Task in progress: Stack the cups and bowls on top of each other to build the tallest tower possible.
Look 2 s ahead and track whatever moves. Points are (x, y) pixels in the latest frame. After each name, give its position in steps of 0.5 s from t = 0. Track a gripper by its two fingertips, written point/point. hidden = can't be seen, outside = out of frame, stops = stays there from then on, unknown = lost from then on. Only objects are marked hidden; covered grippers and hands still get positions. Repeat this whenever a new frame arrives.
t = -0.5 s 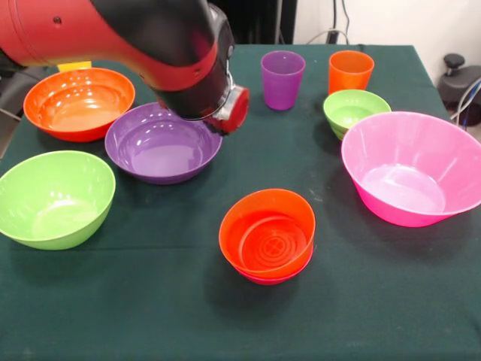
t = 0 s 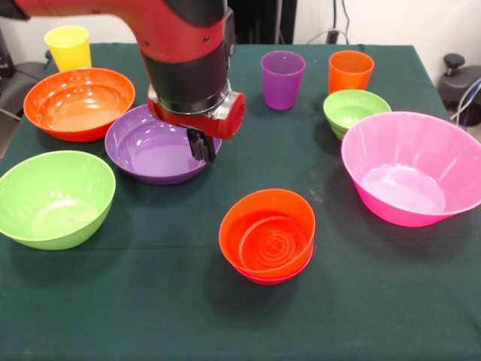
black robot gripper: (198, 158)/(210, 162) (189, 156)/(201, 159) (185, 148)/(198, 152) stops

